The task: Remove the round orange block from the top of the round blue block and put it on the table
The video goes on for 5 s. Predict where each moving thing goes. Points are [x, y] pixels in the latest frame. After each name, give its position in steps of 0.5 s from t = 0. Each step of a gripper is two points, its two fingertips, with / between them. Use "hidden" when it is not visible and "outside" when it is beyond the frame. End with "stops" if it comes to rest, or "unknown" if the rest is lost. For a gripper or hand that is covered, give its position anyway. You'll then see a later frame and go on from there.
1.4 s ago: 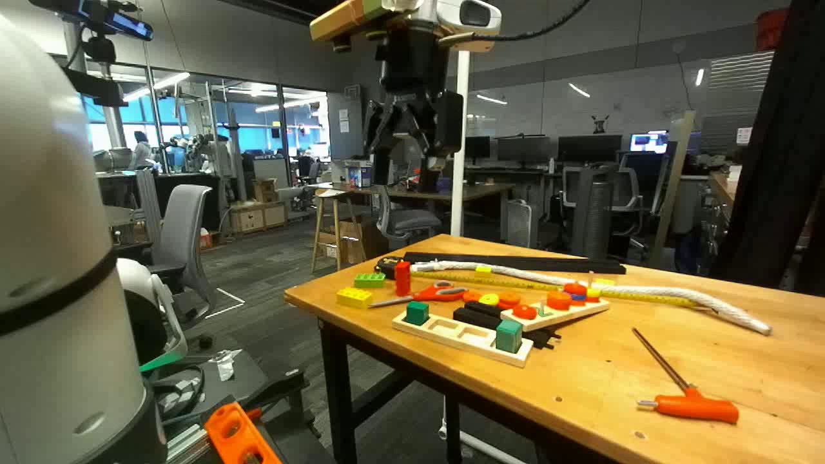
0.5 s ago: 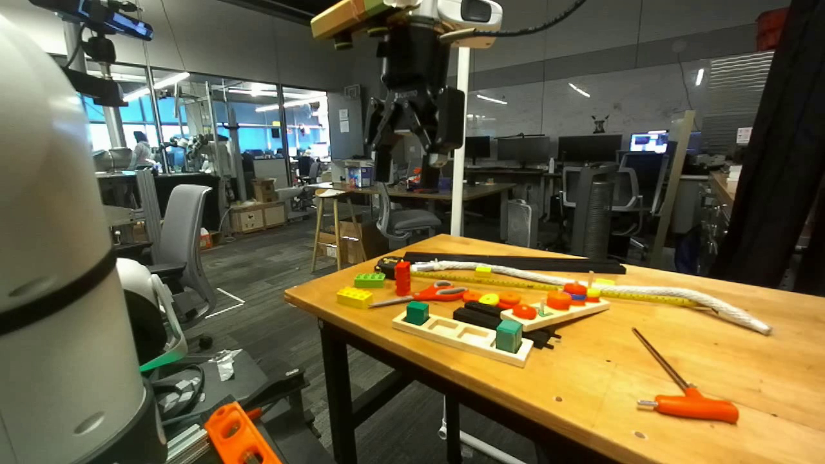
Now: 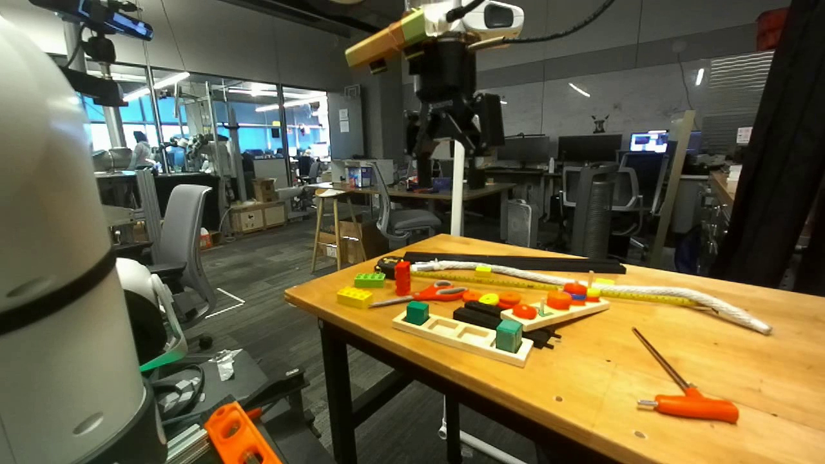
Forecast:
gripper: [479, 188]/[430, 187] [554, 184]/[506, 188] [604, 220]/[558, 218] [615, 253]/[571, 244] [597, 266]/[552, 252] [596, 281]/[550, 265] [604, 290]/[558, 273] [609, 299]/[563, 280] [612, 296]/[567, 278] [599, 295]/[577, 286] [598, 294]/[579, 286]

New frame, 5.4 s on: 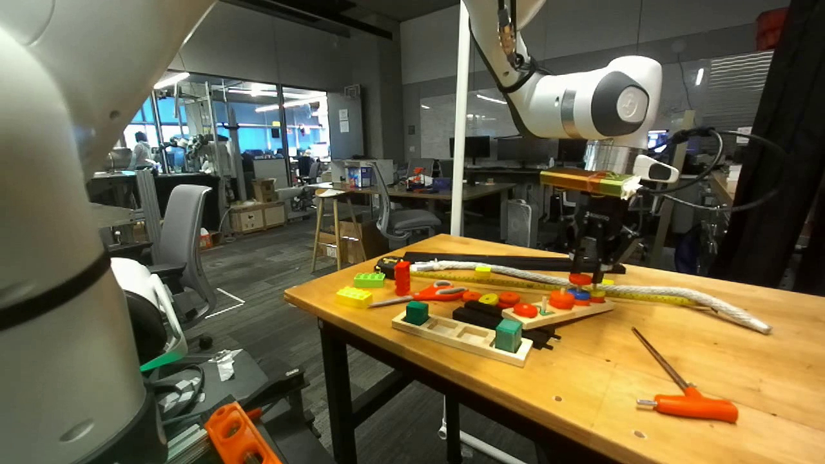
round orange block: [580, 278] [555, 265] [538, 267] [524, 277] [511, 287] stops
gripper: [598, 283]/[578, 276] [580, 261]/[561, 256] [536, 272]/[518, 266] [526, 281]/[509, 275] [525, 290]/[507, 284] [524, 289]/[507, 282] [526, 289]/[505, 281] [543, 288]/[502, 273] [576, 228]/[532, 221] [567, 168]/[530, 171] [501, 184]/[473, 187]

